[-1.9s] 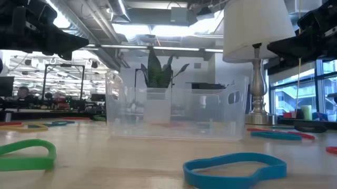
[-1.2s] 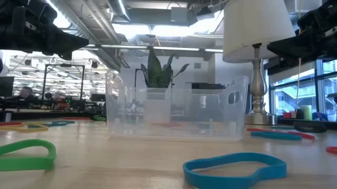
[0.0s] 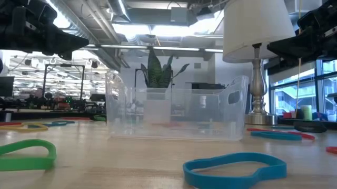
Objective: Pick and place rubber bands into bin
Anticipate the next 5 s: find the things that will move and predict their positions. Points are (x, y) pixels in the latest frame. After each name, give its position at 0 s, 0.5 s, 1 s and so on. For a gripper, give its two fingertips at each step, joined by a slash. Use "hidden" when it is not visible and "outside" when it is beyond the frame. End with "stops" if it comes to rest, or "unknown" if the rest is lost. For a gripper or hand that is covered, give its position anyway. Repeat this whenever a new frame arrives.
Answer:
wide black rubber band: (310, 127) (310, 127) (310, 127) (310, 127) (310, 127) (304, 120) (255, 70) (177, 41) (174, 120) (170, 111) (169, 123)
robot's right gripper: (269, 46)/(267, 48) (269, 43)/(267, 45) (267, 27)/(267, 27) (274, 76)/(273, 76) (300, 115)/(296, 114) (306, 136)/(306, 135) (253, 66)/(253, 66) (171, 50)/(171, 50) (170, 124)/(170, 124) (163, 108)/(169, 109) (163, 102)/(169, 103)

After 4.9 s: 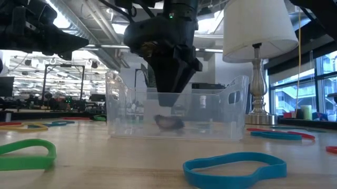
robot's left gripper: (88, 43)/(88, 42) (88, 43)/(88, 42) (88, 43)/(88, 42) (88, 42)/(88, 42) (88, 40)/(88, 40) (90, 35)/(90, 35) (113, 43)/(113, 43) (91, 74)/(94, 74) (69, 102)/(76, 104) (70, 125)/(75, 127) (75, 112)/(75, 112)
robot's right gripper: (163, 106)/(169, 106) (164, 46)/(164, 47) (203, 20)/(203, 20) (251, 43)/(251, 44) (264, 61)/(264, 61) (271, 67)/(271, 67) (269, 79)/(269, 79) (275, 90)/(275, 90) (278, 90)/(278, 90) (280, 88)/(280, 88) (278, 85)/(278, 85)

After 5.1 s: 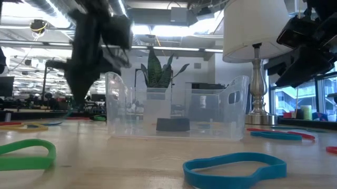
teal rubber band: (59, 115) (107, 55) (165, 18) (151, 85) (139, 119) (135, 124) stops
robot's left gripper: (80, 102)/(80, 102) (113, 38)/(113, 38) (170, 5)/(170, 5) (165, 77)/(165, 77) (154, 99)/(158, 99) (153, 68)/(161, 64) (137, 38)/(137, 38) (115, 65)/(115, 65) (107, 67)/(107, 67) stops
robot's right gripper: (278, 84)/(278, 84) (277, 83)/(277, 83) (276, 82)/(276, 82) (279, 81)/(279, 81) (279, 81)/(279, 81) (279, 82)/(279, 82) (273, 74)/(273, 75) (236, 57)/(236, 57) (223, 93)/(225, 93) (224, 118)/(234, 119) (230, 129)/(235, 129)

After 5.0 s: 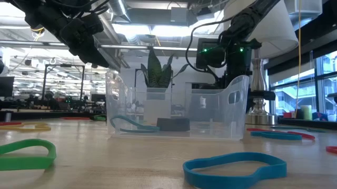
yellow rubber band: (223, 125) (230, 110) (206, 44) (193, 92) (185, 122) (186, 123) stops
robot's left gripper: (108, 66)/(108, 65) (111, 61)/(111, 61) (110, 59)/(110, 59) (109, 58)/(109, 58) (109, 58)/(109, 58) (109, 58)/(109, 58) (109, 58)/(109, 58) (110, 57)/(110, 57) (93, 57)/(93, 57) (62, 71)/(63, 71) (23, 92)/(23, 92)
robot's right gripper: (230, 129)/(235, 129) (229, 91)/(229, 91) (200, 29)/(200, 29) (183, 38)/(183, 38) (188, 89)/(189, 89) (192, 85)/(199, 88) (200, 81)/(205, 83) (222, 49)/(222, 49) (265, 74)/(265, 74) (254, 82)/(254, 82) (257, 84)/(257, 84)

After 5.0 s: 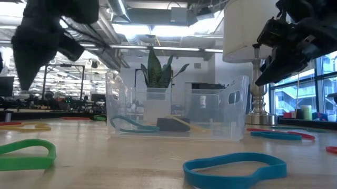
red rubber band: (8, 124) (8, 124) (8, 124) (12, 121) (41, 87) (77, 46) (103, 60) (127, 87) (151, 114) (147, 125) (147, 125)
robot's left gripper: (23, 92)/(23, 92) (11, 113)/(4, 115) outside (4, 121)/(4, 121) (32, 86)/(32, 86) (78, 23)/(78, 23) (137, 2)/(137, 2) (145, 58)/(145, 58) (142, 106)/(142, 106) (147, 94)/(150, 93) (148, 35)/(148, 35)
robot's right gripper: (257, 84)/(257, 84) (252, 78)/(252, 78) (249, 73)/(249, 73) (248, 73)/(248, 73) (249, 73)/(248, 73) (249, 73)/(248, 73) (251, 73)/(251, 73) (252, 74)/(252, 74) (252, 74)/(252, 74) (252, 74)/(252, 74) (248, 74)/(248, 74)

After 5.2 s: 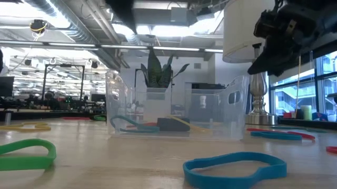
blue rubber band: (276, 135) (276, 135) (276, 135) (278, 133) (278, 108) (228, 45) (197, 70) (203, 107) (203, 126) stops
robot's left gripper: (135, 35)/(135, 35) (101, 49)/(101, 49) (91, 45)/(91, 45) (89, 44)/(89, 44) (89, 44)/(89, 44) (89, 44)/(89, 44) (89, 44)/(89, 44) (90, 44)/(90, 44) (89, 43)/(89, 43) (98, 42)/(98, 42) (88, 57)/(88, 56)
robot's right gripper: (248, 72)/(248, 72) (262, 79)/(262, 79) (271, 119)/(273, 119) (272, 141)/(273, 140) (272, 98)/(272, 98) (221, 33)/(221, 33) (189, 73)/(189, 73) (200, 89)/(203, 90) (210, 60)/(211, 62) (273, 57)/(272, 59) (295, 81)/(294, 81)

